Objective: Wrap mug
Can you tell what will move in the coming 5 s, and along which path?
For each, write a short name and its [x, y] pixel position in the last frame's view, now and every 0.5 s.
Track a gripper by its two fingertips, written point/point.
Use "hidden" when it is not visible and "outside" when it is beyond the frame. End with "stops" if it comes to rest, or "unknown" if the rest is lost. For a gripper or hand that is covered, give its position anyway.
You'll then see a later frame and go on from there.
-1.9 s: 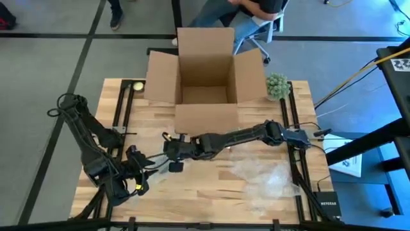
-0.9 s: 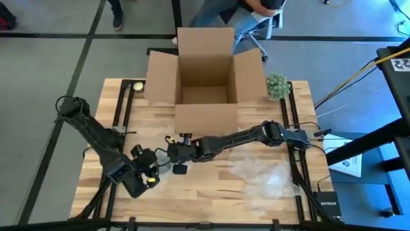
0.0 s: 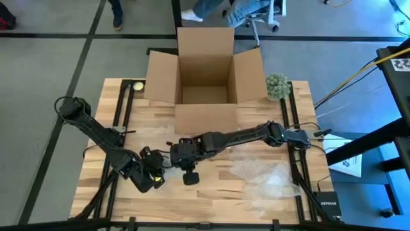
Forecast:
green mug: [163, 166] [163, 166] [163, 166] [163, 166] [163, 166] [163, 166] [163, 166] [163, 166] [163, 166] [165, 167] [170, 173]
clear bubble wrap sheet: [164, 166] [165, 165] [165, 165] [165, 165] [164, 166] [164, 166] [163, 166] [164, 166] [164, 167] [167, 169] [172, 174]
left gripper: [160, 166]/[161, 169] [160, 166]/[161, 169] [160, 166]/[161, 169] [160, 166]/[161, 169] [159, 164]/[161, 170] [152, 164]/[155, 174] [147, 165]/[151, 177] [156, 164]/[162, 174] [168, 161]/[172, 171] [170, 166]/[173, 173] [173, 170]/[175, 176]
right gripper: [176, 157]/[177, 168] [192, 168]/[195, 180] [186, 177]/[191, 188] [171, 173]/[175, 184] [166, 162]/[167, 171] [167, 165]/[168, 169] [168, 165]/[168, 169] [168, 165]/[168, 169] [168, 165]/[168, 169] [171, 166]/[172, 170] [175, 172]/[176, 175]

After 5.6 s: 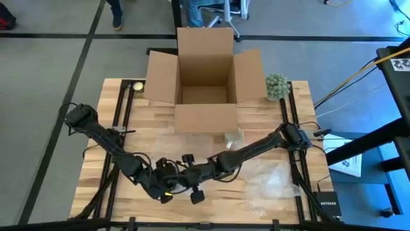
left gripper: [177, 176]/[178, 180] [174, 177]/[175, 181] [171, 175]/[174, 184] [175, 175]/[178, 185] [178, 176]/[180, 184] [176, 178]/[177, 182] [168, 175]/[170, 179] [164, 172]/[165, 177] [169, 173]/[171, 177] [174, 174]/[176, 178] [176, 175]/[178, 179]

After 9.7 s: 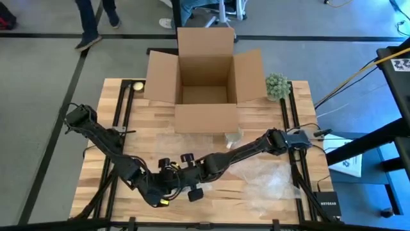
left gripper: [179, 175]/[181, 184] [174, 177]/[175, 186] [167, 166]/[167, 174] [164, 158]/[164, 165] [164, 159]/[164, 165] [164, 160]/[164, 166] [165, 160]/[165, 167] [163, 162]/[163, 168] [163, 161]/[163, 168] [164, 161]/[164, 167] [174, 172]/[174, 179]
right gripper: [183, 176]/[184, 183] [180, 178]/[182, 187] [180, 177]/[181, 188] [179, 176]/[179, 187] [178, 176]/[179, 186] [177, 178]/[178, 185] [176, 178]/[176, 184] [174, 180]/[174, 185] [174, 179]/[174, 184] [176, 177]/[176, 184] [181, 175]/[183, 184]

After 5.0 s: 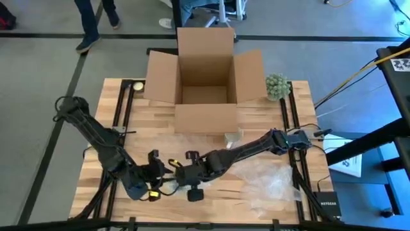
left gripper: [174, 172]/[174, 179] [183, 176]/[183, 183] [185, 177]/[185, 184] [182, 179]/[182, 184] [184, 178]/[184, 183] [183, 180]/[184, 185] [183, 181]/[183, 185] [179, 178]/[180, 184] [179, 178]/[180, 184] [182, 180]/[183, 186] [175, 177]/[177, 184]
right gripper: [181, 175]/[183, 184] [193, 179]/[194, 187] [196, 182]/[197, 190] [196, 182]/[197, 190] [194, 182]/[196, 190] [187, 185]/[189, 193] [183, 186]/[185, 192] stops

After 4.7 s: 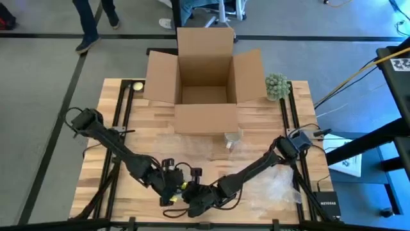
left gripper: [181, 180]/[182, 185] [175, 177]/[176, 184] [182, 182]/[183, 187] [180, 182]/[182, 187] [179, 179]/[180, 185] [184, 181]/[185, 186] [180, 178]/[181, 184] [173, 175]/[174, 182] [170, 176]/[172, 182] [167, 179]/[168, 185] [167, 179]/[168, 185]
right gripper: [183, 187]/[184, 192] [183, 187]/[184, 192] [183, 187]/[184, 192] [183, 187]/[184, 192] [183, 187]/[184, 192] [183, 187]/[184, 192] [182, 187]/[184, 192] [183, 186]/[185, 193] [190, 179]/[192, 188] [189, 163]/[190, 172] [187, 152]/[186, 161]

